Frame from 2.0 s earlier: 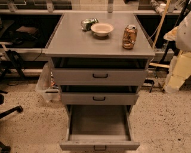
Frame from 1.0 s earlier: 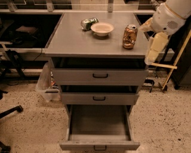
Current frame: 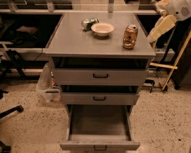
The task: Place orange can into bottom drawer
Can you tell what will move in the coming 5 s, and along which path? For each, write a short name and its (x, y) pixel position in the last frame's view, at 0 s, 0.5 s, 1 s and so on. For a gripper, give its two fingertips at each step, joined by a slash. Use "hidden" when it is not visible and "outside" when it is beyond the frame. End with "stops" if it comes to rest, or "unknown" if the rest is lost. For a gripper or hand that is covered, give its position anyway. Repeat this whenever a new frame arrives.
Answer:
orange can: (130, 37) (130, 37) (130, 37) (130, 37) (130, 37) (130, 37) (130, 37) (129, 37) (129, 38) (144, 28) (158, 18)
robot gripper: (149, 40)/(153, 3) (148, 39)/(153, 3) (145, 34)/(153, 4) (143, 32)/(152, 3) (137, 37)/(148, 14) (128, 44)/(136, 25) (125, 45)/(130, 30) (124, 43)/(128, 32) (123, 41)/(127, 33) (136, 32)/(141, 25) (150, 23)/(155, 16)

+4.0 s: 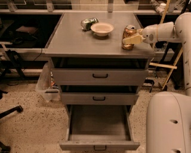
orange can: (129, 38) (144, 28) (158, 18) (171, 10) (169, 16) (162, 31) (155, 55) (150, 72) (146, 82) (139, 98) (135, 113)
robot gripper: (123, 41)/(127, 33) (136, 32)/(141, 25) (150, 23)/(155, 16) (161, 16)/(167, 9) (159, 21)/(165, 14) (152, 36)/(158, 28) (146, 60)/(151, 52) (142, 75)/(147, 68) (138, 86)/(143, 79) (133, 102)/(137, 95) (130, 117)/(134, 111)

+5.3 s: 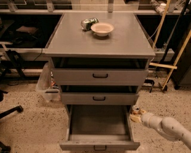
orange can: (135, 113) (131, 116) (126, 119) (120, 122) (116, 124) (113, 125) (113, 125) (113, 125) (111, 122) (109, 118) (110, 118)
robot gripper: (130, 117)/(134, 111) (127, 119)/(130, 113) (122, 122)/(125, 116) (116, 125)/(118, 119) (112, 127)/(114, 121) (110, 128)/(112, 122) (110, 128)/(112, 122) (109, 128)/(112, 122) (109, 131)/(116, 120) (110, 133)/(122, 117) (115, 131)/(129, 114)

